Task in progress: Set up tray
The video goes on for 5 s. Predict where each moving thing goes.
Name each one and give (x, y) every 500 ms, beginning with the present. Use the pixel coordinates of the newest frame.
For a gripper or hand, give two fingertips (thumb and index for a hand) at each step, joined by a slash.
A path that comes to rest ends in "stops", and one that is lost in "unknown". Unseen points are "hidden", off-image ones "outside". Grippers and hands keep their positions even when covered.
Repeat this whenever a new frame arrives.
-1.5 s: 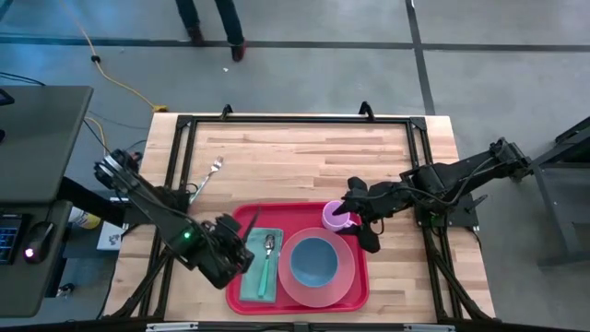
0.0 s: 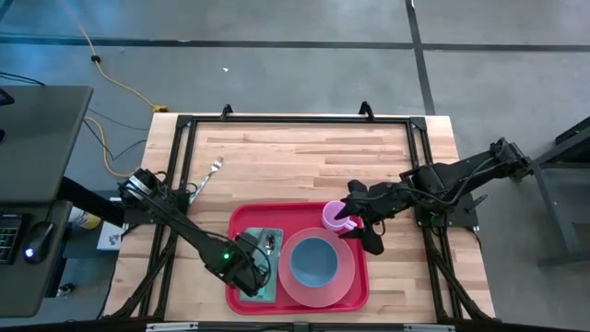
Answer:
robot's left gripper: (246, 261)/(248, 262) (248, 268)/(250, 269) (259, 262)/(261, 263) (250, 258)/(262, 265) (242, 248)/(252, 254) (216, 222)/(217, 223) (214, 191)/(215, 193) (203, 152)/(211, 164) (197, 157)/(205, 167) (198, 171)/(206, 179) (202, 182)/(210, 189)
robot's right gripper: (339, 238)/(335, 221) (339, 238)/(336, 222) (341, 240)/(337, 223) (341, 240)/(337, 224) (341, 240)/(337, 224) (338, 237)/(335, 220) (336, 232)/(333, 216) (333, 227)/(333, 211) (332, 224)/(333, 209) stops

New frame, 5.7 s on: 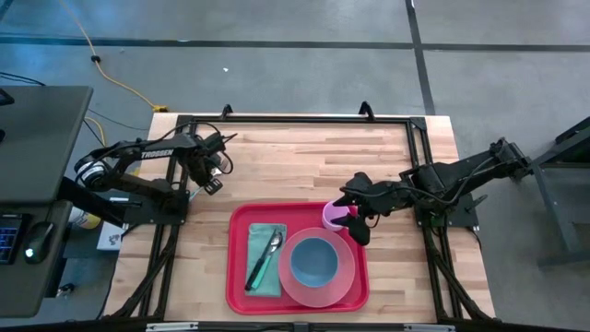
silver fork: (206, 181) (225, 176) (243, 172) (231, 201) (219, 230) (228, 249) (247, 247) (247, 251) (250, 253) (255, 250) (256, 252)
robot's left gripper: (205, 188)/(206, 188) (231, 179)/(231, 179) (241, 177)/(241, 178) (212, 168)/(213, 169) (201, 227)/(202, 228) (230, 258)/(230, 259) (246, 249)/(247, 249) (244, 253)/(244, 253) (249, 256)/(250, 256) (255, 251)/(256, 252) (256, 256)/(257, 256)
robot's right gripper: (331, 221)/(333, 207) (331, 222)/(333, 207) (333, 227)/(334, 212) (335, 229)/(335, 213) (338, 234)/(336, 217) (340, 238)/(336, 222) (341, 241)/(337, 224) (343, 245)/(337, 228) stops

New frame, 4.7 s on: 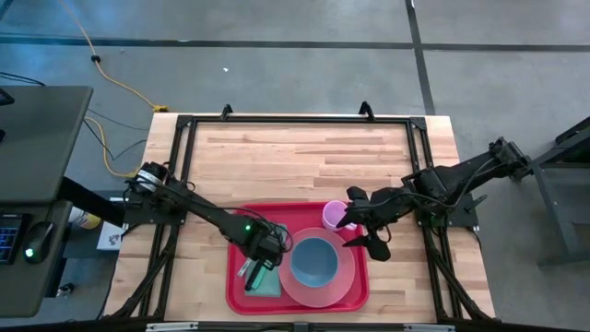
robot's left gripper: (256, 252)/(256, 253) (253, 257)/(255, 259) (249, 255)/(259, 264) (254, 225)/(263, 235) (232, 175)/(239, 185) (208, 148)/(212, 161) (194, 137)/(198, 151) stops
robot's right gripper: (343, 246)/(338, 229) (344, 247)/(338, 230) (343, 247)/(338, 230) (343, 246)/(338, 229) (333, 226)/(331, 209) (302, 185)/(305, 172) (257, 203)/(263, 186) (244, 238)/(249, 224) (246, 258)/(253, 246) (266, 267)/(271, 253) (266, 274)/(264, 258)

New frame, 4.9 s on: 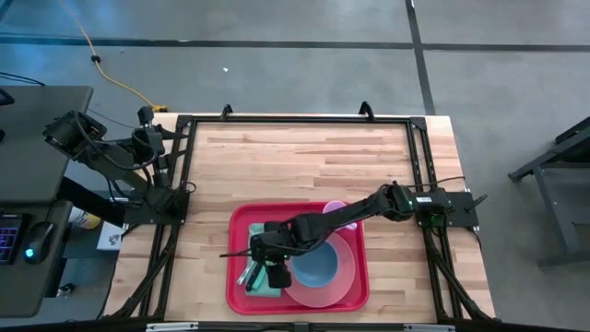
robot's right gripper: (267, 271)/(266, 255) (268, 279)/(267, 265) (269, 278)/(264, 263) (268, 266)/(264, 252) (274, 267)/(271, 259) (282, 266)/(278, 259) (275, 266)/(272, 259) (262, 266)/(258, 258) (255, 262)/(253, 254) (259, 264)/(256, 257) (267, 266)/(264, 259)

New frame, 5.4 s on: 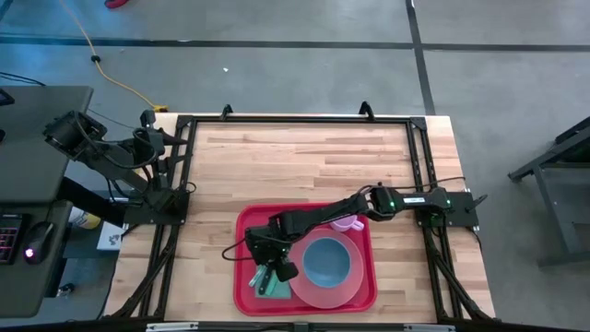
robot's left gripper: (192, 142)/(194, 156) (192, 143)/(194, 156) (190, 141)/(192, 155) (178, 139)/(180, 152) (167, 128)/(169, 139) (173, 128)/(177, 140) (180, 140)/(184, 151) (188, 159)/(190, 169) (197, 163)/(199, 173) (213, 166)/(217, 176) (224, 175)/(228, 184)
robot's right gripper: (276, 267)/(273, 260) (244, 257)/(242, 249) (249, 218)/(249, 208) (317, 187)/(319, 176) (390, 152)/(395, 142) (407, 146)/(410, 138) (395, 157)/(398, 152) (384, 162)/(385, 161) (383, 171)/(383, 171) stops

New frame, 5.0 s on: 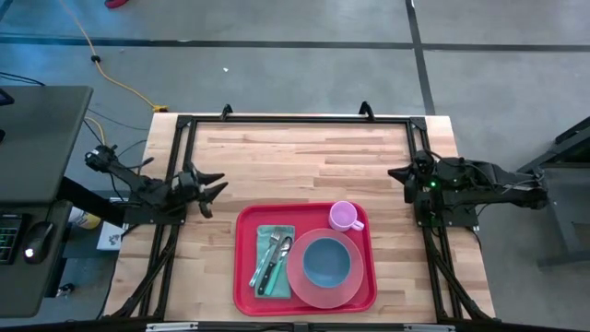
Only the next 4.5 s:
human hand: outside outside outside outside outside outside outside (0, 306)/(6, 298) (21, 250)/(37, 244) (29, 232)/(47, 227)
robot's right gripper: (387, 172)/(387, 172) (387, 172)/(387, 172) (372, 168)/(372, 168) (366, 171)/(366, 171) (364, 181)/(364, 181) stops

